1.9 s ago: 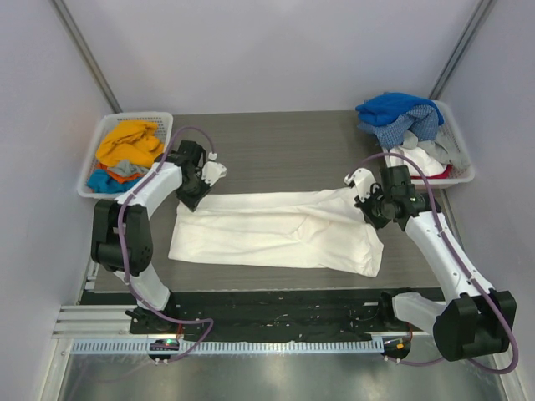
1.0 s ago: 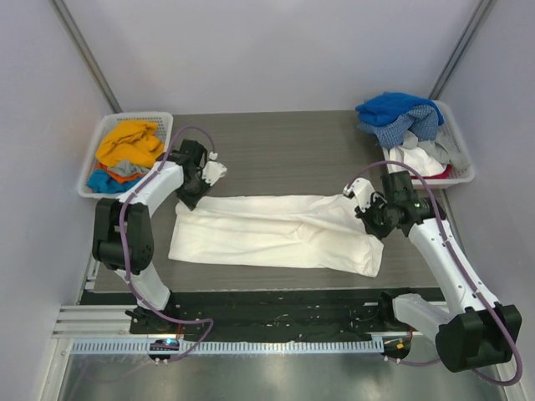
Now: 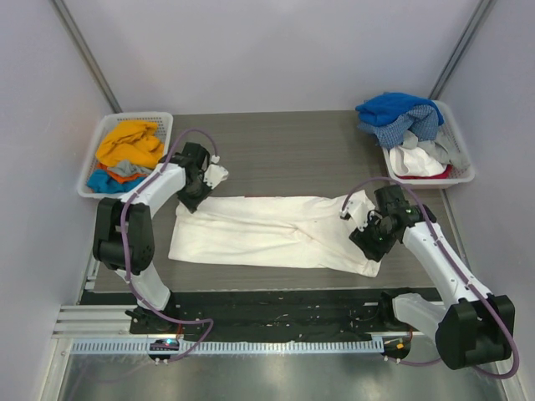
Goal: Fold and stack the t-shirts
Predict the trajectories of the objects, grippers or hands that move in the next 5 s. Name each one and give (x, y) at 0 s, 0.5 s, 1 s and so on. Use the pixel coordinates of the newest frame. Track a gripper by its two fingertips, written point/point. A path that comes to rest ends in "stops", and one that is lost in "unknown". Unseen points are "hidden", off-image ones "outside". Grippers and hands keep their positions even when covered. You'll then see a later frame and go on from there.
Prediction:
robot's left gripper: (193, 211)/(193, 211) (192, 218)/(194, 219) (189, 213)/(195, 219) (192, 202)/(202, 211) (196, 205)/(205, 213) (194, 204)/(204, 212) (194, 199)/(203, 207) (193, 199)/(202, 207) (193, 199)/(202, 207) (193, 203)/(202, 211) (193, 208)/(202, 216)
robot's right gripper: (367, 257)/(375, 244) (358, 241)/(367, 229) (342, 231)/(350, 220) (336, 227)/(343, 216) (334, 222)/(334, 222) (327, 228)/(327, 228) (324, 249)/(324, 249) (311, 271)/(313, 258) (316, 256)/(320, 242) (329, 231)/(339, 214) (337, 228)/(349, 213)

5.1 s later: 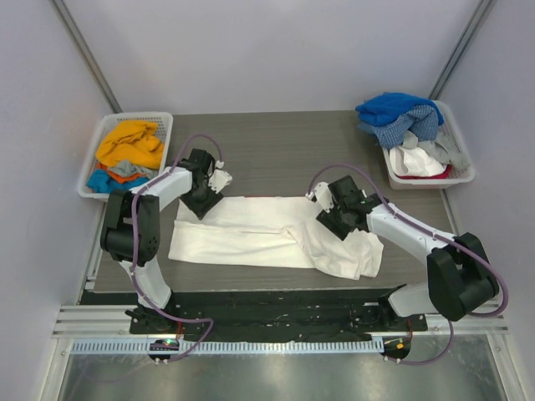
white t-shirt with red logo print: (278, 233) (278, 233) (278, 228) (272, 214) (274, 209) (276, 206) (276, 206) (276, 205) (277, 203) (284, 200) (290, 193)
robot's left gripper: (192, 210)/(202, 218) (187, 213)/(202, 227) (184, 212)/(202, 230) (189, 210)/(204, 232) (206, 219)/(215, 244) (235, 220)/(238, 248) (240, 222)/(242, 249) (241, 222)/(243, 249) (262, 225)/(260, 252) (290, 226)/(286, 253) (305, 220)/(302, 246)
robot's right gripper: (339, 232)/(350, 217) (339, 237)/(350, 223) (340, 234)/(350, 220) (336, 196)/(347, 184) (329, 167)/(340, 156) (327, 161)/(338, 149) (324, 161)/(334, 149) (323, 160)/(332, 148) (317, 151)/(327, 140) (310, 143)/(319, 132) (298, 135)/(307, 123)

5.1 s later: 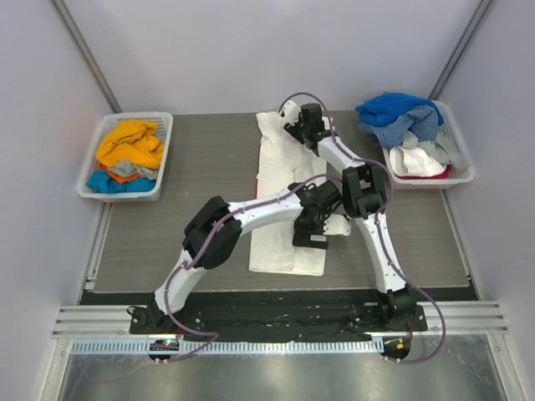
robot's left gripper: (305, 219)/(302, 245) (307, 212)/(305, 238) (299, 197)/(300, 224) (298, 178)/(303, 208) (255, 166)/(272, 192) (241, 208)/(256, 233) (249, 225)/(262, 249) (245, 247)/(256, 269) (247, 250)/(257, 272) (252, 253)/(260, 272) (255, 251)/(261, 265)
robot's right gripper: (299, 133)/(308, 122) (301, 129)/(311, 118) (302, 133)/(314, 120) (307, 135)/(321, 122) (327, 160)/(346, 145) (331, 224)/(343, 206) (329, 254)/(336, 236) (326, 259)/(331, 242) (325, 266)/(329, 248) (325, 270)/(328, 252) (325, 270)/(327, 252)

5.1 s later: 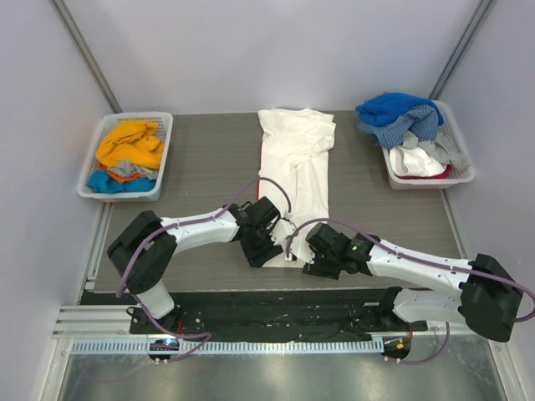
white t-shirt with red logo print: (293, 187) (293, 187) (293, 188) (293, 190) (293, 183) (294, 178) (294, 173) (294, 169) stops
robot's left gripper: (255, 251)/(261, 265) (255, 251)/(260, 263) (257, 256)/(257, 256) (251, 264)/(251, 264) (255, 240)/(255, 240) (261, 206)/(261, 206) (268, 181)/(268, 181) (265, 177)/(265, 177) (264, 174)/(264, 174) (262, 171)/(262, 171) (259, 166)/(264, 172)
robot's right gripper: (325, 270)/(327, 252) (321, 269)/(322, 254) (319, 262)/(319, 261) (315, 264)/(315, 263) (316, 240)/(316, 240) (324, 214)/(324, 213) (334, 193)/(334, 192) (328, 187)/(328, 187) (326, 181)/(326, 181) (324, 177)/(324, 176) (326, 176)/(331, 166)

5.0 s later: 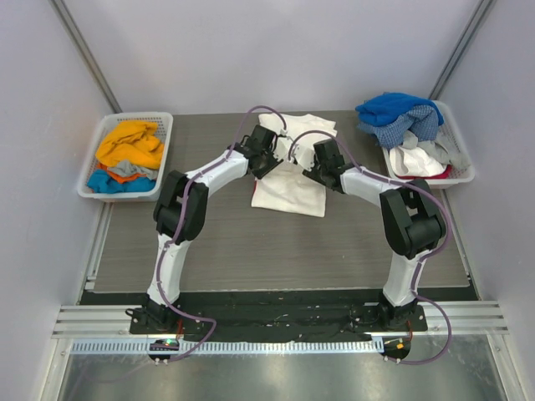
robot's left gripper: (259, 166)/(264, 172) (256, 153)/(262, 159) (248, 146)/(257, 154) (256, 153)/(266, 165) (264, 168)/(272, 180) (265, 157)/(275, 168) (257, 151)/(268, 159) (250, 141)/(264, 152) (245, 167)/(260, 180) (249, 193)/(260, 206) (248, 197)/(259, 210)
robot's right gripper: (326, 176)/(331, 166) (327, 163)/(334, 154) (330, 167)/(338, 157) (326, 173)/(334, 163) (323, 180)/(329, 173) (323, 181)/(328, 174) (325, 184)/(330, 177) (324, 190)/(330, 182) (309, 205)/(317, 191) (312, 222)/(319, 207) (313, 220)/(319, 206)

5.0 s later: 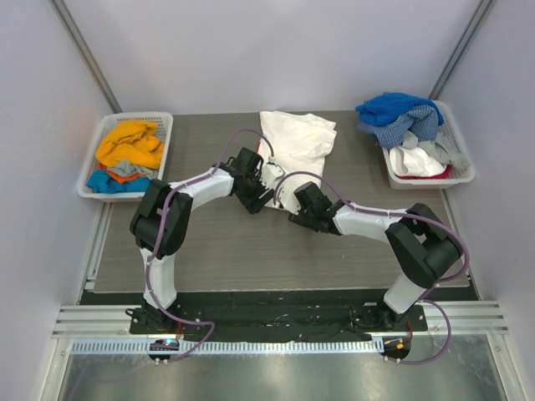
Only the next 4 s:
white t-shirt with red logo print: (290, 163) (290, 163) (291, 161) (290, 172) (285, 200) (283, 200) (282, 193) (283, 185) (285, 176)
robot's left gripper: (248, 197)/(259, 210) (245, 192)/(256, 205) (251, 193)/(256, 200) (252, 203)/(252, 203) (237, 242)/(237, 242) (230, 237)/(230, 237) (240, 204)/(240, 204) (256, 151)/(256, 151) (270, 144)/(270, 144)
robot's right gripper: (313, 220)/(319, 206) (313, 216)/(319, 203) (314, 209)/(317, 203) (313, 214)/(313, 214) (300, 252)/(300, 251) (294, 256)/(294, 256) (303, 213)/(303, 213) (316, 181)/(316, 180) (324, 175)/(324, 175)

